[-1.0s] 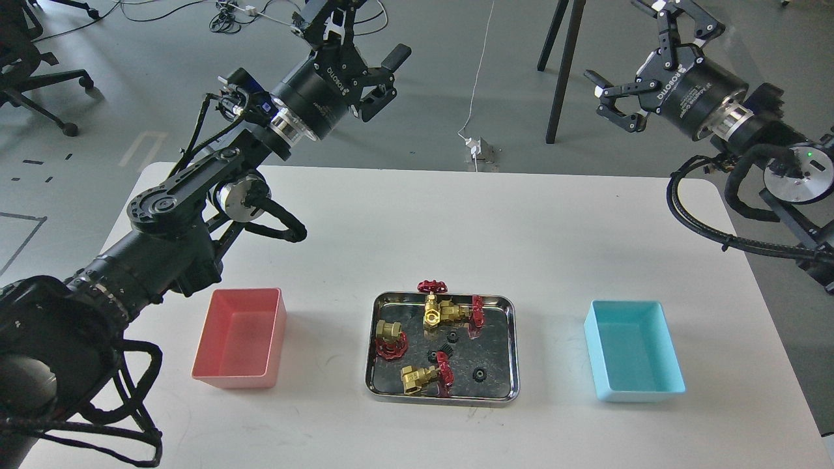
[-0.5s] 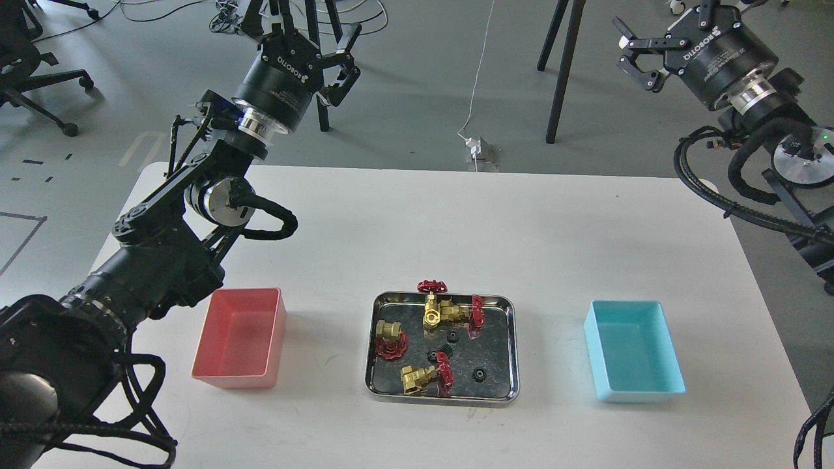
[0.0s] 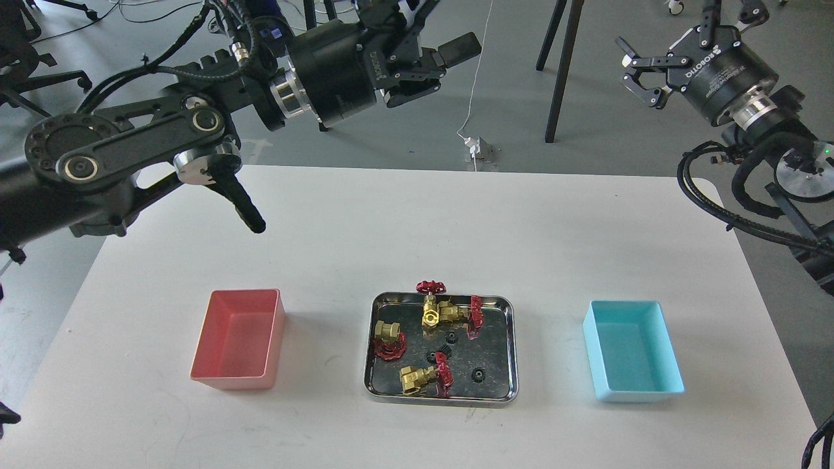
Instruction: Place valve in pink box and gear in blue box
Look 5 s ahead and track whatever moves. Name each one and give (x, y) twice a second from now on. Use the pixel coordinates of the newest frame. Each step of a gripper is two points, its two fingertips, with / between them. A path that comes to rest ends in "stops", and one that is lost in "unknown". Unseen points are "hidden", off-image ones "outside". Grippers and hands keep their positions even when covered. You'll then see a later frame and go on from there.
brass valve with red handwheel: (390, 340) (390, 340) (390, 340) (390, 340) (390, 340) (398, 317) (332, 266) (240, 318) (236, 325) (247, 332) (252, 335)
robot's left gripper: (489, 26)/(469, 77) (396, 330)/(386, 273) (379, 354)/(370, 308) (383, 350)/(378, 317) (393, 335)/(391, 324) (397, 318)/(396, 314) (325, 255)/(323, 251) (235, 305)/(233, 301) (231, 315)/(229, 311) (250, 328)/(235, 305) (269, 166)/(237, 154)
robot's right gripper: outside/(620, 35) outside/(602, 35) outside/(585, 21) outside/(584, 36) outside/(584, 43) outside/(584, 42) outside outside outside outside/(565, 2) (492, 47)/(516, 93)

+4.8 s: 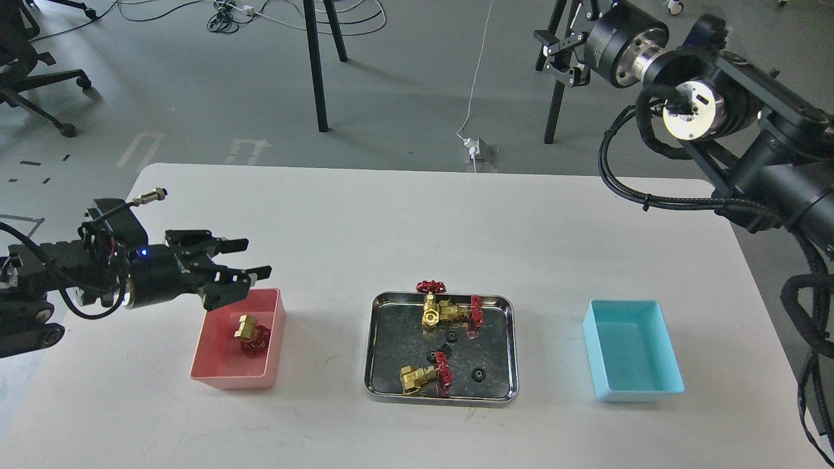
small black gear: (478, 374) (478, 374) (478, 374) (478, 374) hidden hidden hidden hidden hidden hidden (631, 339)
robot's left gripper: (260, 286)/(237, 258) (321, 12)/(329, 65) outside/(408, 42) outside/(419, 63) (398, 22)/(430, 84) (399, 25)/(431, 87) (400, 27)/(432, 89) (398, 32)/(430, 93) (412, 35)/(444, 96) (436, 40)/(467, 101) (431, 49)/(460, 108)
robot's right gripper: outside/(537, 27) (454, 189)/(497, 179) (496, 361)/(513, 314) (480, 374)/(489, 344) (476, 388)/(484, 359) (474, 383)/(480, 361) (469, 381)/(473, 366) (470, 371)/(471, 368) (511, 295)/(511, 292) (631, 312)/(639, 300) (584, 266)/(623, 236)

